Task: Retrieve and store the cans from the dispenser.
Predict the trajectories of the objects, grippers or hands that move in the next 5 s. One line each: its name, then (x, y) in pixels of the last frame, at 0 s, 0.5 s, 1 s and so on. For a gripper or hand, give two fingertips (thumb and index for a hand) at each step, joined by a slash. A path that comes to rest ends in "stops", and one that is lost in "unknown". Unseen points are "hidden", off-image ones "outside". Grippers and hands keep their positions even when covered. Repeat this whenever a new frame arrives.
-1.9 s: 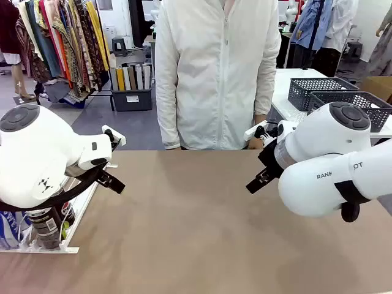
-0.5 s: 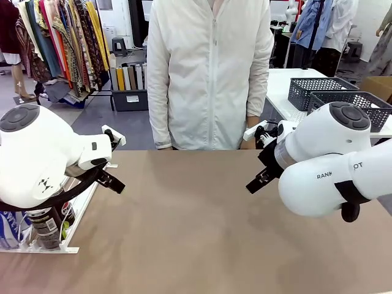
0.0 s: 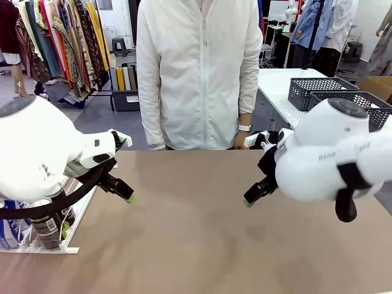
dark gray plastic basket: (350, 111) (350, 111) (350, 111) (350, 111) (356, 116) (344, 147) (296, 179) (298, 181) (299, 184) stops
hand on the left: outside outside (255, 148)/(252, 156) (315, 114)/(318, 126) (329, 107)/(339, 117) (295, 117)/(301, 132) (254, 136)/(252, 152) outside outside outside outside
hand on the right: (236, 149)/(239, 157) (249, 145)/(252, 151) (276, 128)/(281, 134) (305, 102)/(311, 97) (317, 100)/(322, 95) (325, 113)/(335, 112) (299, 138)/(307, 137) (280, 143)/(287, 145) (261, 149)/(266, 154) (242, 154)/(245, 162) (244, 157)/(247, 164)
robot's left gripper: (129, 199)/(109, 187) (96, 168)/(80, 180) outside outside outside outside outside outside outside (2, 212)/outside (13, 216)/outside
robot's right gripper: (270, 191)/(249, 202) (292, 190)/(276, 178) outside outside outside stops

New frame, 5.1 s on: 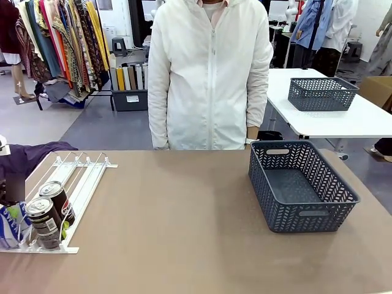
blue and white can: (5, 225) (5, 225) (5, 225) (4, 225) (2, 217) hidden hidden hidden hidden (182, 196) (191, 211)
blue and white can: (14, 207) (14, 207) (14, 207) (14, 207) (15, 207) (6, 224) stops
hand on the left: outside (176, 160)/(173, 168) (190, 160)/(187, 168) outside outside outside outside outside outside outside outside
hand on the right: (244, 157)/(247, 164) (248, 152)/(251, 160) (260, 153)/(263, 160) (276, 155)/(279, 162) (271, 156)/(274, 163) (263, 156)/(266, 163) (262, 154)/(265, 162) stops
robot's left gripper: (14, 216)/outside (17, 218)/outside (10, 222)/outside (9, 223)/outside (2, 216)/outside outside outside outside (114, 149)/(95, 150) (191, 202)/(174, 196) (199, 214)/(182, 206)

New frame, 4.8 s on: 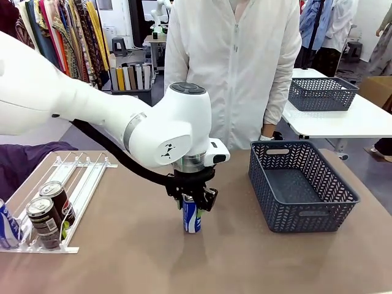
blue and white can: (192, 212) (190, 209) (190, 209) (190, 209) (191, 209) (192, 207) (203, 192) (253, 153) (297, 160) (296, 161) (295, 162)
hand on the left: outside outside outside outside (214, 143)/(214, 150) (210, 174)/(205, 180) (215, 182)/(208, 191) (261, 137)/(266, 150) (294, 138)/(305, 151) (255, 137)/(259, 147) (216, 136)/(214, 143)
hand on the right: (259, 154)/(262, 161) (260, 154)/(263, 161) (260, 154)/(263, 161) (259, 154)/(262, 161) (256, 153)/(259, 160) (253, 150)/(256, 157) (252, 148)/(255, 156) (262, 149)/(265, 156) (272, 147)/(275, 155) (261, 148)/(265, 156) (250, 148)/(254, 157)
robot's left gripper: (199, 215)/(183, 208) (198, 213)/(182, 206) (200, 210)/(177, 199) (189, 165)/(158, 162) (13, 124)/(14, 147) outside outside outside outside outside outside

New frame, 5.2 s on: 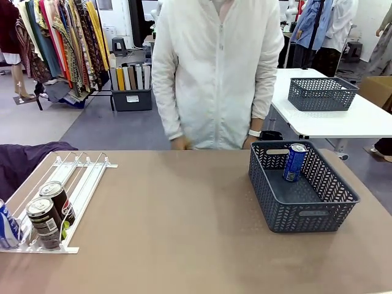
blue and white can: (6, 224) (6, 224) (6, 224) (6, 224) (6, 224) (6, 224) (6, 224) (6, 224) (6, 224) hidden (0, 190)
hand on the left: (190, 145)/(186, 153) (168, 158)/(164, 165) (171, 160)/(167, 168) outside outside outside (193, 158)/(189, 166) (194, 156)/(189, 164) stops
hand on the right: (244, 148)/(247, 157) (238, 150)/(241, 158) (237, 154)/(240, 161) (238, 154)/(241, 161) (239, 152)/(242, 159) (246, 150)/(249, 158) (256, 149)/(259, 157) (258, 149)/(261, 157) stops
robot's left gripper: outside outside outside (10, 208)/outside (9, 215)/outside (10, 219)/outside (9, 219)/outside (5, 222)/outside (6, 218)/outside outside outside

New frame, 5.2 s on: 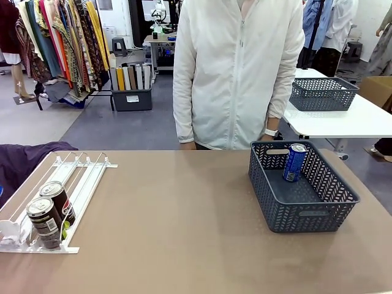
blue and white can: (0, 190) (70, 193) (140, 196) (183, 203) (185, 211) (187, 211) (187, 211) (191, 206) (209, 183) (236, 159) (272, 150)
hand on the left: (197, 154)/(192, 162) (197, 154)/(193, 162) (198, 154)/(194, 162) (198, 154)/(194, 162) outside outside outside (215, 134)/(213, 139) (220, 137)/(216, 146) (236, 137)/(234, 146) (275, 130)/(281, 138)
robot's left gripper: outside (4, 162)/outside (154, 169)/(137, 165) (192, 218)/(177, 209) (190, 215)/(175, 207) (194, 214)/(172, 200) (180, 185)/(155, 174) (48, 151)/(43, 159) outside stops

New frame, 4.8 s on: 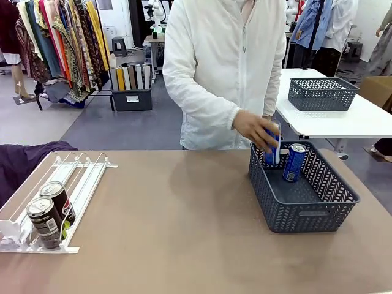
dark gray plastic basket: (300, 186) (300, 186) (300, 186) (300, 186) (300, 186) (300, 186) (300, 186) (326, 162) (347, 138) (350, 112) (348, 112)
blue and white can: (295, 162) (295, 162) (295, 162) (295, 162) (295, 162) (295, 162) (295, 162) (312, 143) (326, 124) (325, 107) (323, 106)
blue and white can: (272, 143) (273, 159) (273, 162) (273, 162) (273, 162) (273, 162) (273, 162) (297, 145) (317, 128) (328, 111) (327, 110)
black soda can: (45, 223) (45, 223) (45, 223) (45, 223) (45, 223) (45, 223) (45, 223) (45, 223) (45, 223) (45, 223) (31, 193)
hand on the left: (276, 126)/(280, 134) (273, 136)/(283, 146) (226, 146)/(231, 155) (169, 156)/(165, 164) (173, 162)/(169, 168) (185, 151)/(180, 159) (239, 135)/(241, 149) (279, 127)/(286, 140) (316, 117)/(327, 129) (343, 104)/(352, 110) (301, 122)/(302, 128)
hand on the right: (257, 143)/(260, 151) (257, 144)/(260, 152) (249, 146)/(252, 154) (240, 149)/(243, 157) (240, 154)/(243, 161) (246, 148)/(250, 154) (301, 135)/(310, 139) (312, 122)/(325, 124) (319, 109)/(334, 108) (314, 93)/(322, 92) (295, 110)/(299, 111)
robot's left gripper: outside outside (21, 176)/outside (49, 188)/(13, 185) (50, 190)/(14, 187) (53, 202)/(17, 202) (55, 216)/(19, 216) (57, 219)/(22, 219) (56, 221)/(31, 221) (56, 221)/(33, 221) (43, 192)/(18, 192)

